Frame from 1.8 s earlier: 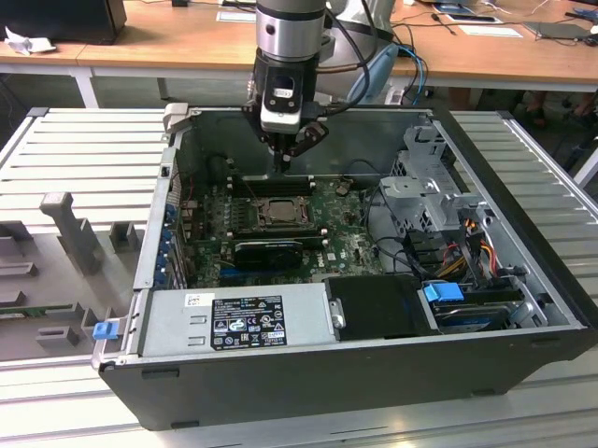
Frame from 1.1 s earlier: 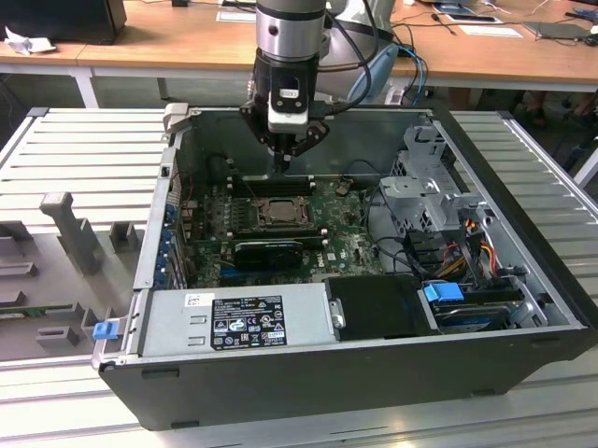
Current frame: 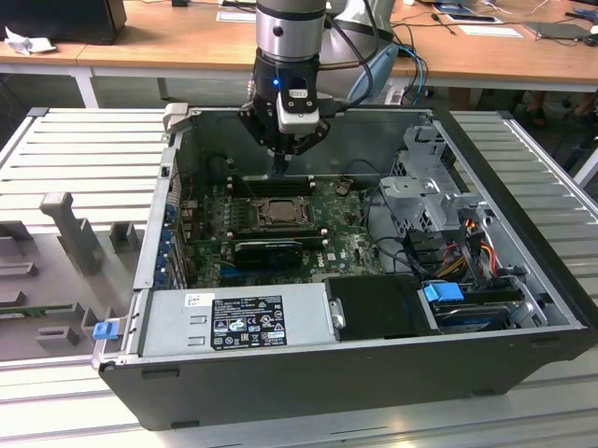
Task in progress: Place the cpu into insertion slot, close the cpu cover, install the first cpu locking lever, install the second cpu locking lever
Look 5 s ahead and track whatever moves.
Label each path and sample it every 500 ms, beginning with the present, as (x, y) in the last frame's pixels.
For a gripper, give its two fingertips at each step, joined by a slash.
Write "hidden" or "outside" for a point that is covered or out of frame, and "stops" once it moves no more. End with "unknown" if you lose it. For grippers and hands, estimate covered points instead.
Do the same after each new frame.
gripper: (281, 173)/(280, 173) (281, 173)/(280, 173) (280, 173)/(280, 173) (280, 173)/(280, 173) (280, 173)/(280, 173) (280, 174)/(279, 174) (280, 175)/(279, 175) (272, 175)/(272, 175) (254, 177)/(254, 177) (241, 179)/(241, 179) (234, 182)/(234, 182)

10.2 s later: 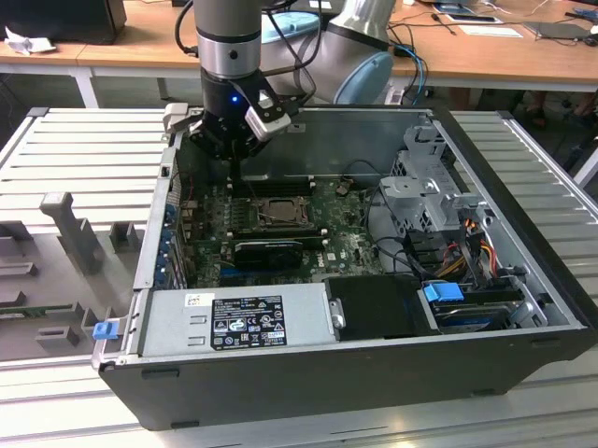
metal cpu locking lever: (250, 185) (252, 185) (254, 184) (256, 184) (257, 184) (264, 185) (278, 189) stops
gripper: (236, 179)/(236, 179) (239, 179)/(239, 179) (243, 179)/(243, 179) (247, 179)/(247, 179) (252, 178)/(251, 178) (255, 178)/(254, 178) (256, 178)/(256, 178) (258, 178)/(258, 178) (261, 178)/(261, 178) stops

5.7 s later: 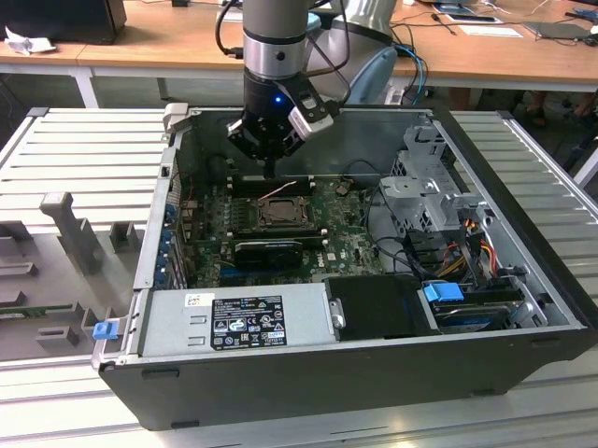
gripper: (268, 178)/(268, 178) (273, 177)/(273, 177) (274, 180)/(274, 180) (274, 182)/(274, 182) (277, 183)/(276, 183) (280, 184)/(280, 184) (281, 186)/(280, 186) (281, 185)/(280, 185) (283, 186)/(283, 186) stops

